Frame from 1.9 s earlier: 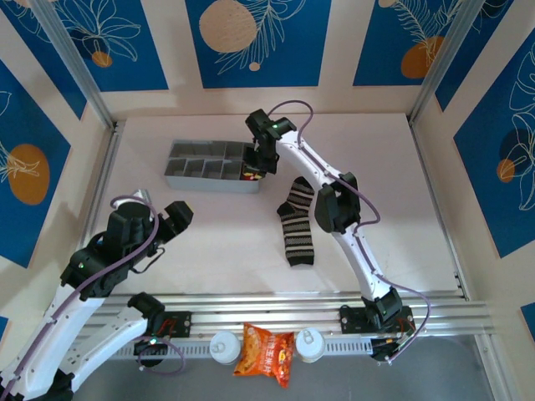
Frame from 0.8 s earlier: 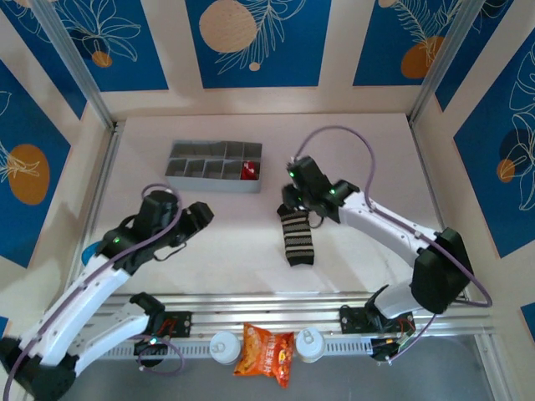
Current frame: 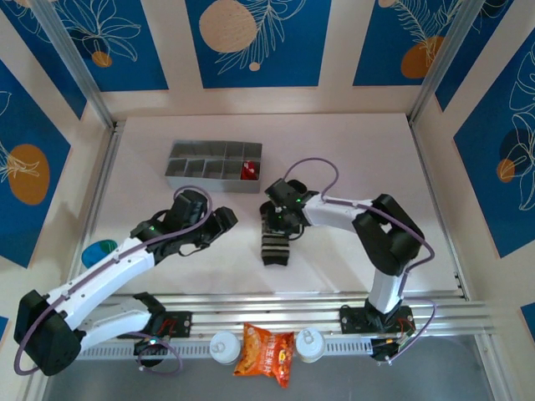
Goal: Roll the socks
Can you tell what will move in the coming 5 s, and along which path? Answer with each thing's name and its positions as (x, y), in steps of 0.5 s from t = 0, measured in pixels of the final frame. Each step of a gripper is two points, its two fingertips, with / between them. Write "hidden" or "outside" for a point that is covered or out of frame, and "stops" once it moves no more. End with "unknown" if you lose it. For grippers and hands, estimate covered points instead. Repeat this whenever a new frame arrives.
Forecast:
dark striped socks: (278, 222) (260, 223) (260, 223) (260, 223) (261, 220) (262, 218) (262, 216) (262, 215) (262, 215) (260, 214) (257, 212)
robot's left gripper: (219, 233)/(235, 221) (228, 241)/(237, 233) (242, 239)/(250, 232) (234, 240)/(242, 232) (224, 258)/(234, 242) (238, 257)/(246, 239) (235, 251)/(242, 232) (241, 244)/(246, 229) (244, 237)/(247, 227) (240, 238)/(241, 233) (236, 239)/(238, 234)
robot's right gripper: (270, 229)/(276, 230) (262, 237)/(273, 232) (263, 277)/(264, 251) (260, 260)/(260, 257) (257, 254)/(257, 254) (254, 248)/(254, 248) (254, 244)/(254, 244) (253, 243)/(254, 243) (252, 244)/(253, 243) (254, 242)/(258, 235) (251, 261)/(251, 249)

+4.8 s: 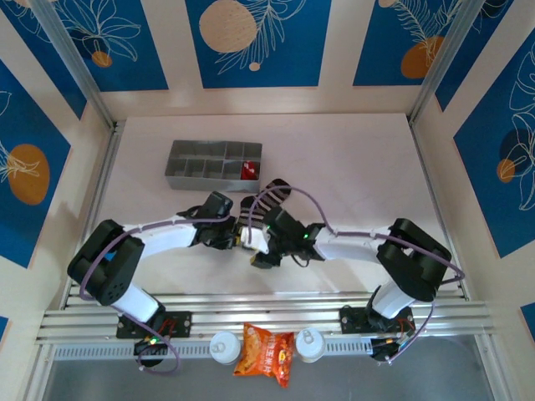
dark striped socks: (257, 212) (257, 211) (256, 210) (255, 210) (260, 213) (265, 214) (267, 214) stops
robot's left gripper: (237, 238)/(239, 233) (236, 239)/(238, 234) (236, 239)/(238, 234) (233, 234)/(235, 229) (222, 239)/(229, 224) (232, 249)/(240, 235) (236, 246)/(241, 237) (244, 237)/(245, 235) (245, 238)/(246, 236) (246, 243)/(247, 241) (235, 255)/(243, 239)
robot's right gripper: (253, 258)/(255, 247) (248, 253)/(248, 242) (247, 249)/(247, 238) (243, 242)/(243, 242) (247, 244)/(247, 244) (249, 242)/(249, 242) (250, 243)/(250, 242) (255, 248)/(262, 237) (257, 253)/(263, 237) (252, 245)/(259, 230) (249, 241)/(250, 241)

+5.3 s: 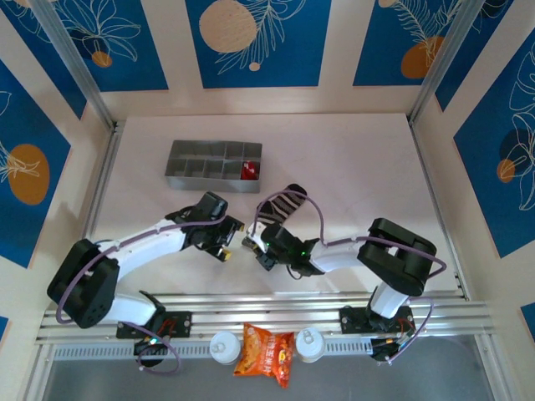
robot's left gripper: (230, 251)/(240, 231) (246, 244)/(257, 228) (258, 246)/(268, 233) (263, 246)/(267, 240) (257, 250)/(258, 248) (251, 254)/(253, 252) (249, 254)/(250, 252) (248, 253)/(250, 252) (243, 255)/(248, 249) (236, 251)/(248, 236) (245, 245)/(254, 233)
robot's right gripper: (258, 246)/(259, 246) (265, 246)/(265, 246) (272, 244)/(272, 244) (271, 243)/(271, 243) (265, 254)/(270, 248) (263, 265)/(268, 254) (257, 254)/(258, 253) (257, 256)/(261, 248) (257, 249)/(258, 249) (261, 240)/(262, 240) (260, 240)/(261, 240)

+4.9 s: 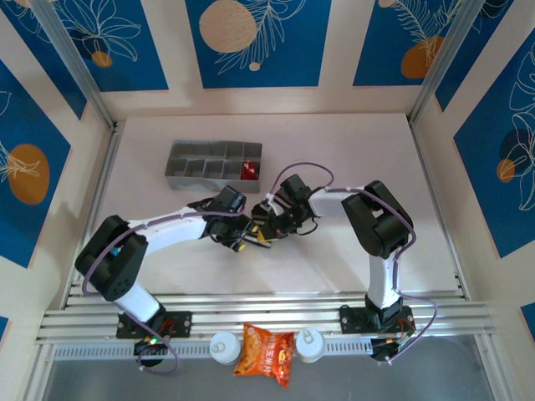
dark striped socks: (267, 217) (268, 218) (270, 224) (269, 226) (266, 226) (262, 228) (256, 238) (259, 237) (264, 234) (266, 234) (268, 234)
robot's left gripper: (245, 244)/(254, 231) (249, 241)/(251, 239) (248, 248)/(250, 246) (246, 251)/(248, 249) (244, 251)/(246, 249) (238, 249)/(239, 248) (227, 267)/(232, 260) (224, 253)/(236, 238) (240, 258)/(249, 244) (249, 251)/(250, 249) (247, 255)/(248, 253)
robot's right gripper: (260, 240)/(260, 240) (261, 242)/(261, 242) (264, 261)/(270, 249) (257, 260)/(260, 244) (256, 255)/(257, 249) (249, 255)/(250, 251) (244, 270)/(244, 266) (254, 261)/(255, 259) (255, 255)/(257, 254) (256, 255)/(257, 255) (262, 265)/(269, 247)

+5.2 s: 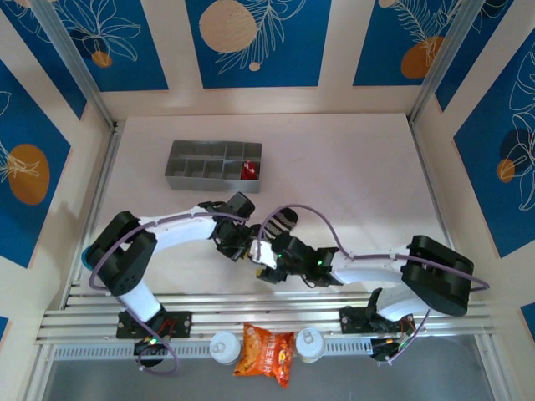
dark striped socks: (269, 235) (267, 234) (269, 233) (273, 233) (274, 233) (274, 233) (273, 233) (265, 230) (253, 232) (244, 236) (248, 235)
robot's left gripper: (247, 254)/(248, 253) (248, 255)/(249, 254) (232, 258)/(243, 242) (243, 246)/(253, 233) (250, 250)/(258, 240) (253, 248)/(256, 246) (254, 249)/(257, 246) (246, 243)/(249, 240) (227, 261)/(228, 257) (227, 260)/(228, 257) (218, 263)/(227, 243)
robot's right gripper: (259, 268)/(266, 248) (256, 258)/(258, 251) (258, 254)/(258, 252) (264, 248)/(265, 248) (261, 248)/(262, 248) (262, 258)/(268, 248) (259, 261)/(265, 246) (253, 248)/(257, 239) (237, 263)/(240, 250) (238, 257)/(239, 257) (241, 253)/(242, 252)

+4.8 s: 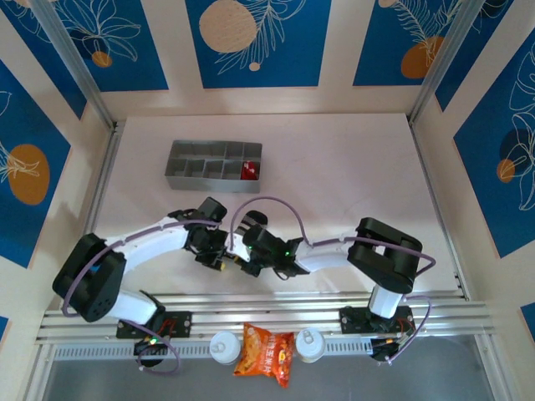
dark striped socks: (245, 236) (252, 233) (254, 233) (255, 233) (257, 233) (260, 236) (262, 236) (260, 235) (254, 231) stops
robot's left gripper: (223, 265)/(229, 251) (220, 249)/(229, 232) (233, 246)/(243, 234) (230, 253)/(241, 238) (241, 247)/(244, 242) (243, 250)/(246, 246) (244, 252)/(247, 248) (242, 251)/(245, 247) (239, 248)/(242, 244) (228, 260)/(238, 236) (228, 249)/(239, 228)
robot's right gripper: (239, 256)/(239, 255) (250, 248)/(250, 247) (251, 247)/(251, 247) (250, 247)/(250, 247) (249, 247)/(251, 246) (256, 259)/(264, 243) (252, 257)/(259, 242) (250, 252)/(253, 246) (250, 246)/(250, 246) (247, 246)/(248, 245) (252, 244)/(253, 243)

